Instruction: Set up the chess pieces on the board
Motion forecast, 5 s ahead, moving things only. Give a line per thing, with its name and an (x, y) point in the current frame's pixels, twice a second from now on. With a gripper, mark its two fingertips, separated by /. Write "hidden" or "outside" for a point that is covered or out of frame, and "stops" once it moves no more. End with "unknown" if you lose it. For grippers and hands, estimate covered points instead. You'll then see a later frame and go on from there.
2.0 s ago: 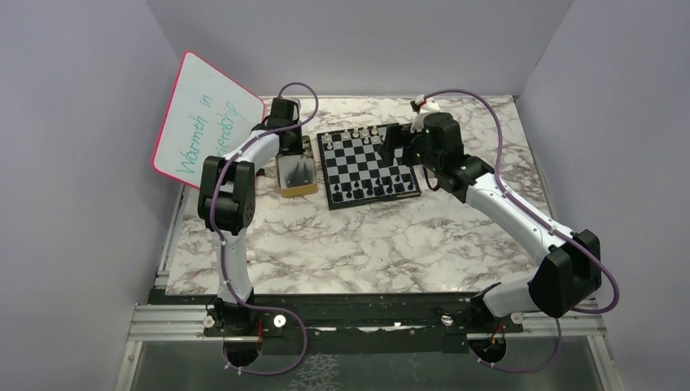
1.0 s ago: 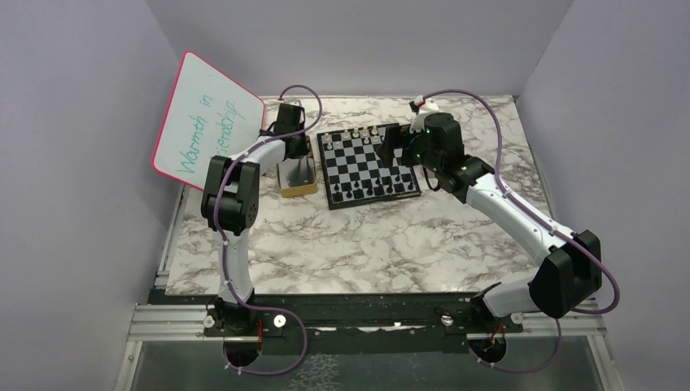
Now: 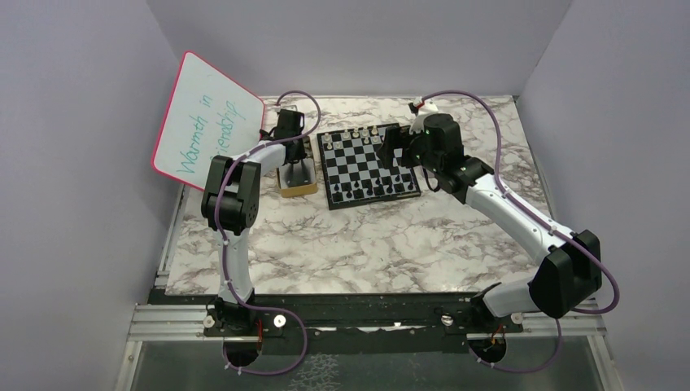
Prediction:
robot's left gripper: (293, 155)/(299, 154) (292, 151)/(298, 150) (293, 148)/(298, 147) (295, 150)/(297, 149) (295, 156)/(295, 156) (299, 144)/(299, 144) (322, 148)/(322, 148) (330, 152)/(330, 152) stops
robot's right gripper: (378, 151)/(407, 145) (377, 152)/(406, 146) (377, 152)/(406, 146) (377, 152)/(406, 146) (379, 156)/(407, 151) (377, 153)/(399, 150) (355, 158)/(367, 154) (336, 162)/(345, 159) (329, 158)/(336, 154) stops

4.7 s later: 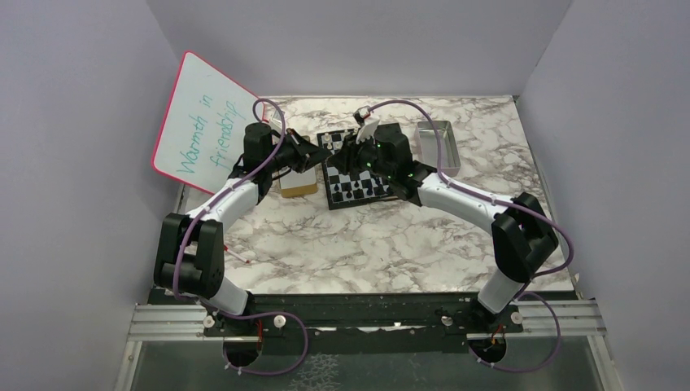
white chess piece: (331, 157) (331, 156) (332, 156) hidden hidden hidden hidden (392, 130) stops
robot's left gripper: (331, 152)/(331, 152) (331, 153)/(331, 153) (327, 157)/(332, 150) (314, 160)/(327, 154) (297, 177)/(317, 179) (293, 182)/(318, 187) stops
robot's right gripper: (328, 159)/(334, 157) (329, 157)/(333, 155) (333, 154)/(336, 152) (365, 137)/(368, 136) (396, 116)/(399, 116) (388, 118)/(391, 118) (388, 122)/(391, 122) (390, 127)/(393, 127) stops

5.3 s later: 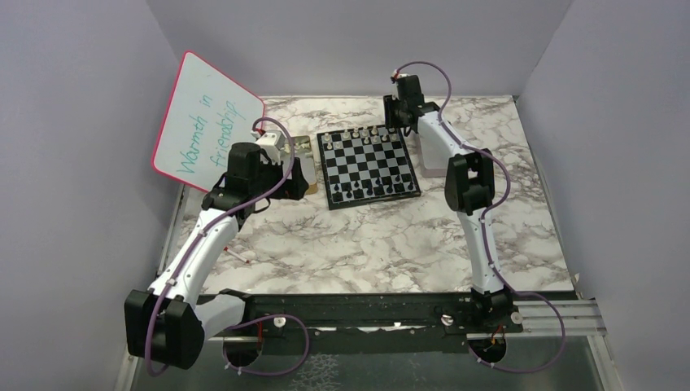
robot's left gripper: (279, 181)/(308, 184) (276, 181)/(304, 182) (290, 149)/(302, 149) (289, 136)/(296, 135) (294, 145)/(300, 144) (294, 141)/(299, 141) (296, 143)/(297, 143) (295, 133)/(296, 133) (331, 130)/(332, 131) (354, 141)/(355, 141) (356, 145)/(357, 145)
robot's right gripper: (387, 123)/(399, 122) (390, 116)/(416, 115) (396, 148)/(422, 148) (396, 145)/(419, 142) (395, 146)/(419, 143) (393, 148)/(415, 145) (394, 147)/(417, 144) (395, 150)/(420, 148) stops

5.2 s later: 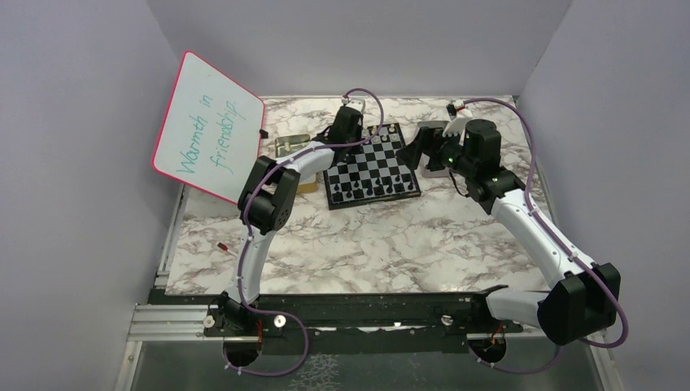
robot's left gripper: (355, 143)/(356, 144) (354, 143)/(356, 143) (355, 140)/(357, 141) (355, 139)/(357, 140) (351, 140)/(359, 141) (349, 132)/(358, 134) (331, 128)/(339, 129) (294, 142)/(301, 138) (296, 146)/(300, 140) (300, 150)/(302, 145) (304, 151)/(305, 145)

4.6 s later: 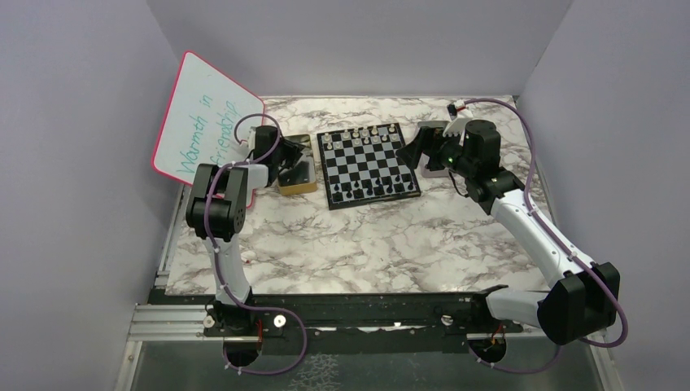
robot's left gripper: (301, 152)/(303, 146) (303, 151)/(305, 145) (304, 152)/(306, 147) (303, 154)/(305, 148) (302, 148)/(304, 142) (304, 151)/(306, 145) (305, 153)/(306, 147) (306, 152)/(306, 149) (306, 151)/(306, 151) (298, 127)/(298, 127) (328, 123)/(328, 123)

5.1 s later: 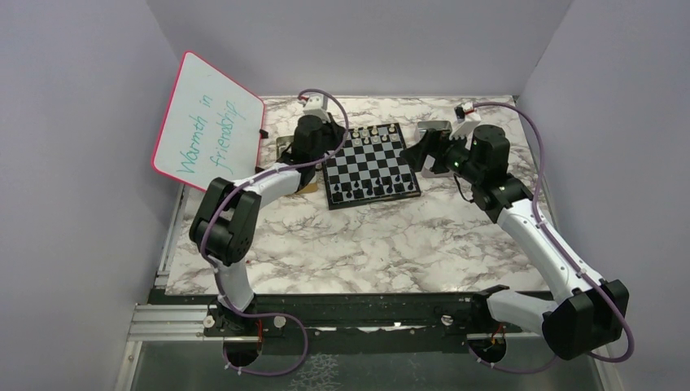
robot's left gripper: (342, 128)/(342, 128) (366, 154)/(366, 154) (372, 142)/(372, 142) (374, 153)/(374, 153) (377, 156)/(377, 156) (373, 163)/(373, 163) (371, 167)/(371, 167) (357, 139)/(357, 139) (351, 140)/(351, 140) stops
robot's right gripper: (403, 151)/(428, 149) (404, 152)/(430, 150) (399, 158)/(415, 156) (379, 166)/(392, 159) (373, 166)/(379, 161) (372, 171)/(375, 167) (371, 177)/(377, 169) (380, 179)/(404, 167) (385, 178)/(411, 169) (388, 174)/(414, 165) (388, 174)/(415, 165)

